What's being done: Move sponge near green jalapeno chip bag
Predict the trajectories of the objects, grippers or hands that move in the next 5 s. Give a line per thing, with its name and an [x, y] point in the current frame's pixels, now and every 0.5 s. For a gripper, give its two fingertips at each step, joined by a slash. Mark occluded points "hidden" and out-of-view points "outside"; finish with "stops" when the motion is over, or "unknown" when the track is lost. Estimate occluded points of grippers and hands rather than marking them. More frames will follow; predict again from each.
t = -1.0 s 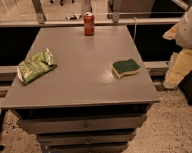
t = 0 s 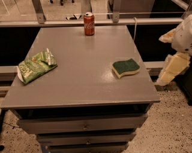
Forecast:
green and yellow sponge: [126, 68] [126, 68] [126, 68] [125, 67] [124, 66] [122, 63] [119, 59] [117, 58] [109, 53] [94, 53] [80, 52]
robot gripper: [157, 84]/[159, 39] [147, 80]/[152, 43] [138, 76]/[144, 47] [131, 75]/[136, 52] [124, 73]/[128, 57] [120, 68]/[125, 54] [118, 64]/[122, 51] [116, 63]/[120, 50] [108, 59]/[113, 45] [94, 58]/[98, 44] [79, 57]/[83, 44]

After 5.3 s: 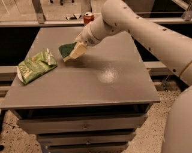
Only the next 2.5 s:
green and yellow sponge: [71, 51] [67, 54] [66, 54] [66, 54] [66, 55] [66, 56]
robot gripper: [70, 56]/[73, 43] [67, 59]/[70, 45] [65, 60]/[69, 44] [68, 60]/[73, 42] [79, 59]/[85, 38] [89, 59]/[97, 33]

